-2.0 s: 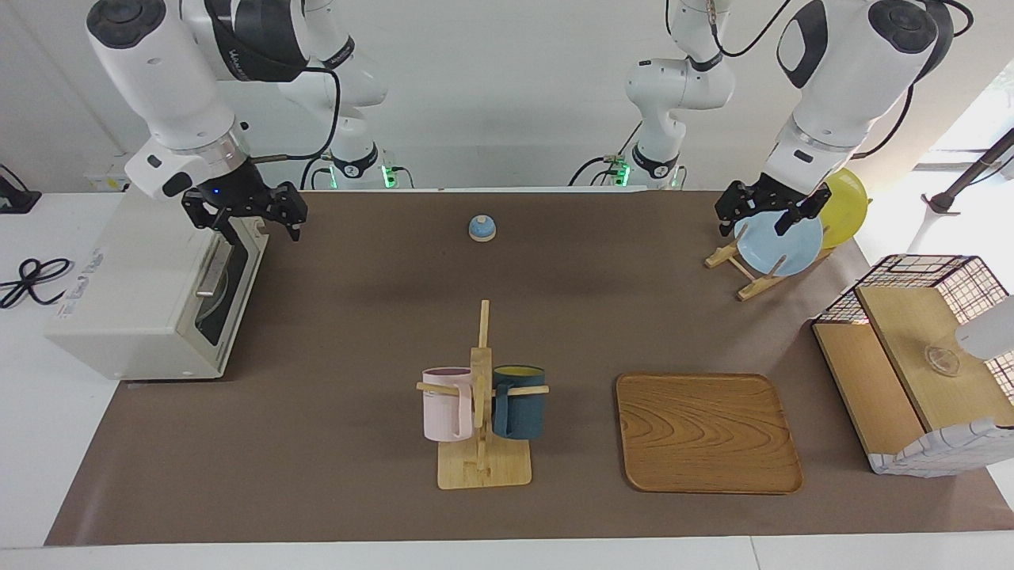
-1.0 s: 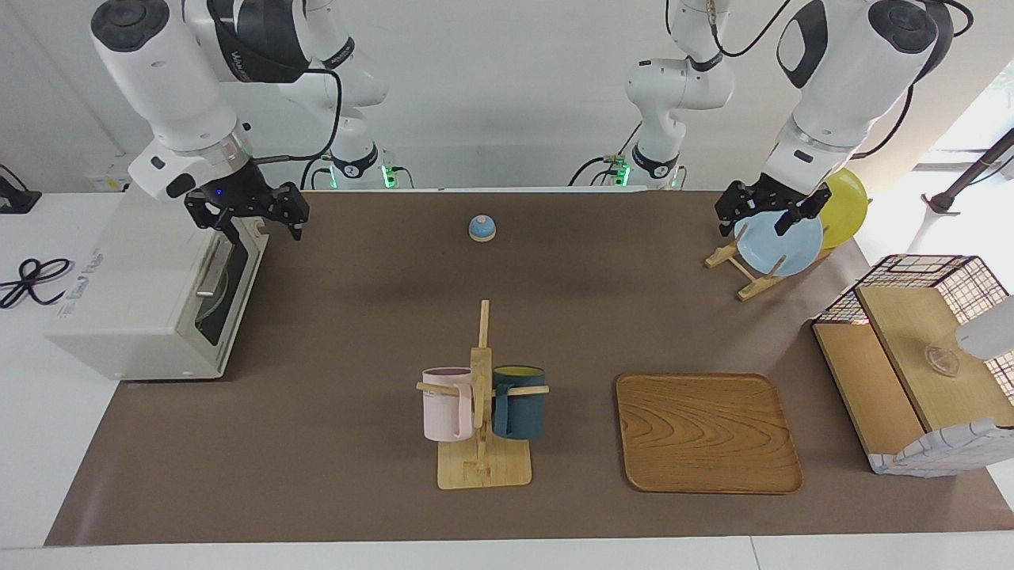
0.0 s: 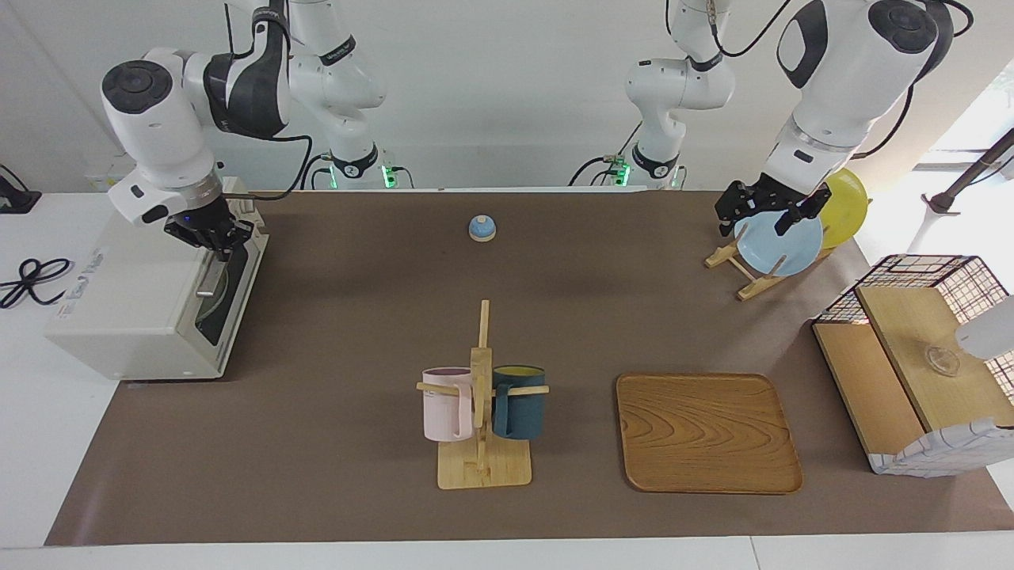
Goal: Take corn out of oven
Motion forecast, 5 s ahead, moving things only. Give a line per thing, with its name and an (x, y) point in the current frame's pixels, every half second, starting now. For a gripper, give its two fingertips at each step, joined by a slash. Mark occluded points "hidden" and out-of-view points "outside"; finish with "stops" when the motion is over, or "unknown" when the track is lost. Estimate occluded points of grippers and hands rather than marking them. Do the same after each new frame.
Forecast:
toaster oven door: (228, 295) (228, 295) (230, 295) (237, 295) (255, 298) (271, 306) (277, 312) stops
yellow corn cob: hidden hidden hidden (206, 288) (206, 288) (214, 288) (225, 290) stops
robot's right gripper: (224, 256)/(224, 256) (214, 261)/(214, 261) (213, 264)/(213, 264) (241, 270)/(241, 270) (283, 292)/(284, 292) (307, 313)/(307, 313) (318, 326)/(319, 326) (340, 329)/(340, 329) (299, 288)/(323, 292) (264, 287)/(285, 292) (264, 291)/(285, 294)

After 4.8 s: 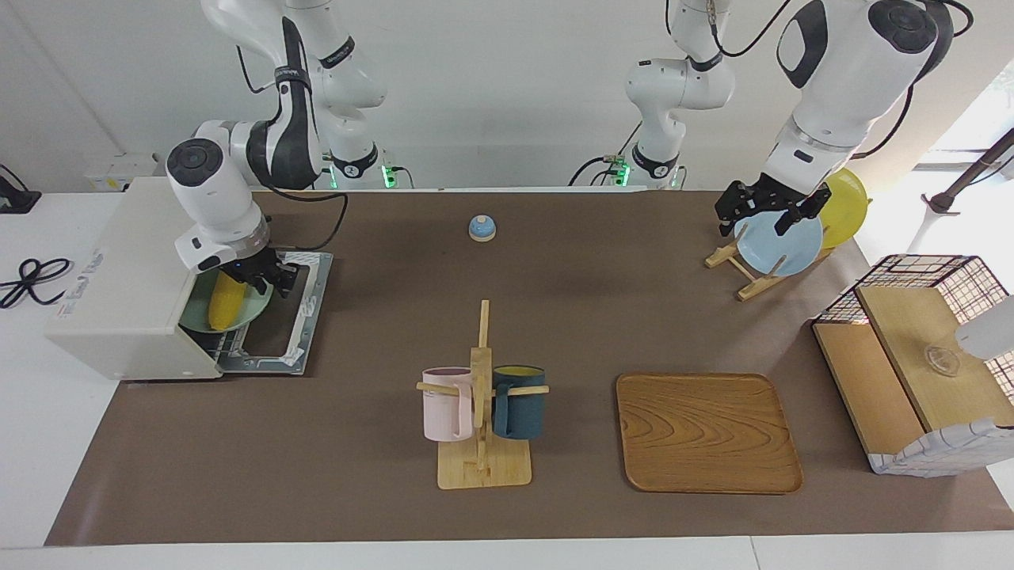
light green plate: (225, 295) (226, 295) (253, 297) (324, 295) (419, 296) (474, 303) (485, 306) stops
yellow corn cob: (230, 291) (231, 293) (249, 295) (318, 292) (415, 292) (471, 298) (483, 302) stops
robot's left gripper: (728, 233)/(779, 231) (728, 233)/(779, 231) (728, 233)/(779, 231) (728, 233)/(779, 231) (728, 233)/(779, 231) (728, 233)/(779, 231) (729, 233)/(780, 231) (702, 232)/(755, 233) (587, 242)/(635, 247) (489, 273)/(532, 281) (459, 294)/(500, 300)
robot's right gripper: (264, 291)/(285, 294) (270, 291)/(281, 292) (279, 289)/(280, 289) (373, 281)/(374, 281) (487, 293)/(488, 293) (518, 301)/(519, 302) (512, 301)/(524, 303) (420, 313)/(421, 313) (343, 320)/(344, 321) (321, 317)/(321, 317) (320, 318)/(320, 318)

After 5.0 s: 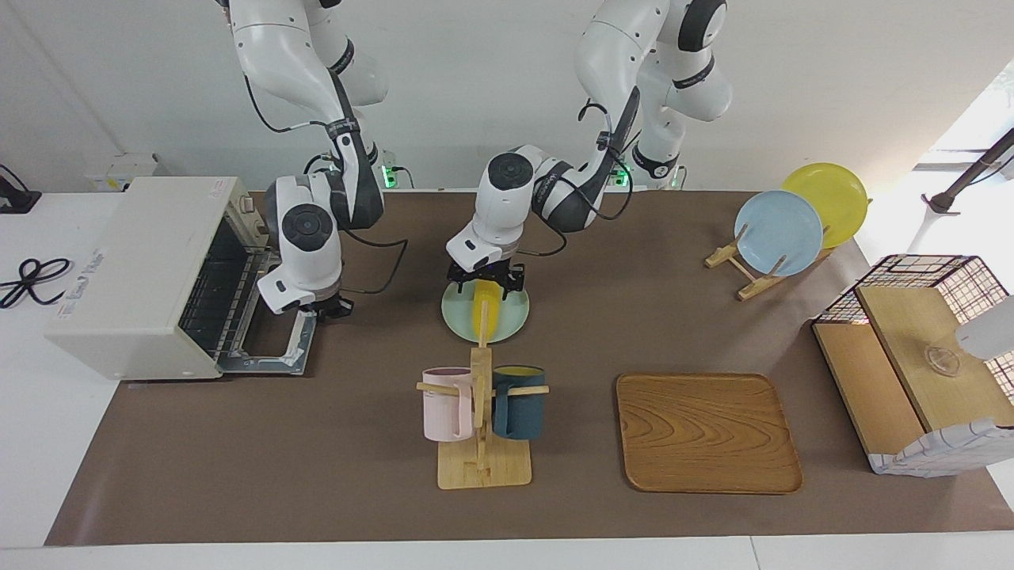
toaster oven door: (277, 312) (253, 301) (234, 295) stops
yellow corn cob: (486, 302) (486, 302) (490, 304) (546, 310) (694, 329) (709, 386) (705, 431) stops
robot's left gripper: (461, 293)/(502, 300) (464, 298)/(504, 303) (472, 302)/(496, 305) (516, 296)/(542, 296) (679, 327)/(707, 325) (696, 385)/(723, 382) (691, 429)/(718, 427) (689, 429)/(731, 427) (724, 384)/(774, 380) (763, 277)/(815, 272) (750, 218)/(798, 213)
robot's right gripper: (320, 319)/(320, 319) (297, 299)/(297, 299) (234, 273)/(234, 273) (214, 265)/(214, 265) (245, 239)/(252, 239) (275, 231)/(315, 230) (276, 236)/(331, 232) (277, 239)/(332, 236) (275, 235)/(330, 232) stops

